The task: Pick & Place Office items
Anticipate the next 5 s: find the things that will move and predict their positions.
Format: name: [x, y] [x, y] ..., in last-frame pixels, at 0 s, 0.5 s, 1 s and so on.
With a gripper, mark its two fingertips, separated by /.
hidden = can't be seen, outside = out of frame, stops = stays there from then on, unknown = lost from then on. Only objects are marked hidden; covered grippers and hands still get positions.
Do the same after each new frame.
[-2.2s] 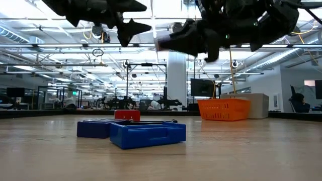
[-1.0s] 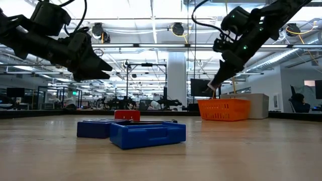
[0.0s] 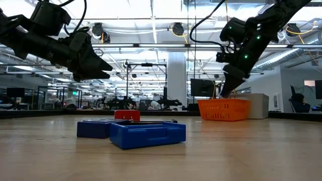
robot's left gripper: [111, 76]/[113, 68] [110, 76]/[113, 69] [110, 76]/[113, 69] [110, 76]/[113, 69] [111, 76]/[113, 69] [111, 76]/[113, 68] [113, 70]/[116, 59] [113, 69]/[115, 57] stops
robot's right gripper: [222, 99]/[224, 98] [221, 100]/[223, 99] [218, 99]/[222, 97] [203, 86]/[205, 88] [194, 73]/[194, 76] [189, 60]/[187, 64] [195, 51]/[191, 56] [200, 46]/[196, 50] [207, 43]/[201, 47] [223, 37]/[218, 41] [237, 36]/[231, 40]

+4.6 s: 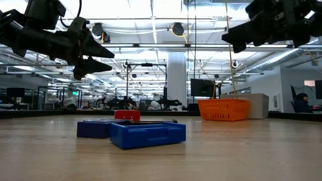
red box: [127, 116] [127, 116] [127, 116] [127, 116] [114, 116] [102, 116] stops
robot's left gripper: [113, 67]/[115, 56] [113, 67]/[115, 56] [124, 71]/[124, 60] [140, 102]/[144, 98] [114, 118]/[118, 113] [107, 99]/[114, 95] [122, 101]/[130, 98] [114, 105]/[122, 104] [112, 107]/[120, 105] [112, 116]/[120, 114] [112, 121]/[119, 120]
robot's right gripper: [227, 37]/[221, 42] [239, 34]/[232, 39] [239, 37]/[234, 41] [239, 40]/[234, 44] [239, 40]/[234, 45] [238, 44]/[233, 48] stops

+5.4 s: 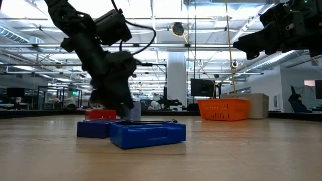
light grey box: [130, 112] [132, 112] [131, 112] [131, 112] [131, 112] [131, 112] [131, 112] [131, 112] [146, 87] [161, 61] [176, 36]
robot's left gripper: [125, 115]/[133, 107] [152, 93]/[153, 87] [144, 96]/[144, 96] [130, 109]/[128, 110] [131, 117]/[128, 120] [137, 115]/[134, 118] [140, 113]/[138, 115] [140, 113]/[139, 114] [156, 98]/[157, 97] [177, 41]/[178, 37] [181, 31]/[182, 26]
robot's right gripper: [237, 46]/[232, 50] [237, 46]/[232, 50] [237, 46]/[232, 50] [237, 47]/[232, 51] [236, 48]/[231, 52] [236, 48]/[231, 52] [236, 48]/[231, 52] [236, 48]/[231, 52] [236, 48]/[231, 52] [228, 57]/[226, 60] [213, 48]/[211, 53]

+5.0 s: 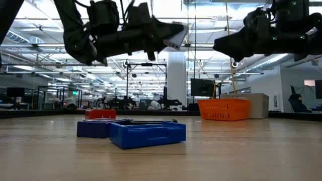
light grey box: [176, 36] [185, 33] [189, 32] [189, 32] [191, 39] [199, 56] [209, 76] [217, 92] [216, 94] [216, 95] [215, 96]
robot's left gripper: [181, 31]/[182, 26] [192, 28]/[193, 22] [193, 27]/[194, 21] [194, 26]/[195, 21] [190, 29]/[192, 17] [183, 44]/[185, 30] [177, 45]/[180, 34] [174, 52]/[177, 40] stops
robot's right gripper: [213, 48]/[211, 53] [196, 41]/[194, 50] [184, 40]/[182, 47] [184, 40]/[182, 44] [184, 51]/[183, 54] [198, 73]/[198, 75] [211, 97]/[212, 98] [217, 105]/[218, 105] [219, 112]/[220, 112] stops

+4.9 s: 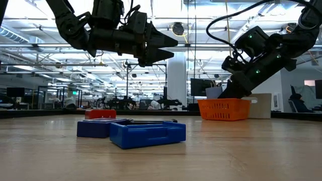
light grey box: [215, 96] [215, 97] [217, 95] [220, 92] [222, 93] [224, 94] [227, 93] [234, 93] [235, 93] [239, 98] hidden
orange plastic basket: [224, 110] [224, 110] [224, 110] [225, 110] [227, 110] [230, 110] [231, 110] stops
robot's right gripper: [216, 112]/[217, 112] [218, 113]/[219, 113] [216, 111]/[217, 111] [226, 110]/[226, 110] [226, 107]/[226, 107] [225, 107]/[226, 106] [225, 106]/[225, 105] [237, 107]/[235, 108] [237, 107]/[235, 108] [237, 106]/[234, 107] [228, 94]/[226, 96]

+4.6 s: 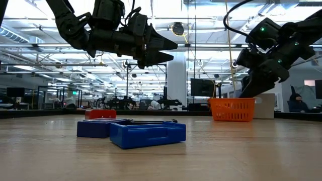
red box: [101, 116] [101, 116] [101, 116] [101, 116] [101, 116] [101, 116] [101, 116] [101, 116] [101, 116] [103, 116] [109, 116]
robot's left gripper: [173, 56]/[176, 46] [173, 57]/[176, 45] [173, 57]/[176, 45] [172, 64]/[175, 53] [152, 50]/[152, 38] [126, 69]/[123, 60] [134, 60]/[132, 49] [135, 56]/[135, 38] [130, 54]/[124, 36] [111, 64]/[93, 60] [108, 106]/[94, 110]
robot's right gripper: [237, 106]/[233, 107] [226, 88]/[224, 90] [224, 66]/[222, 70] stops

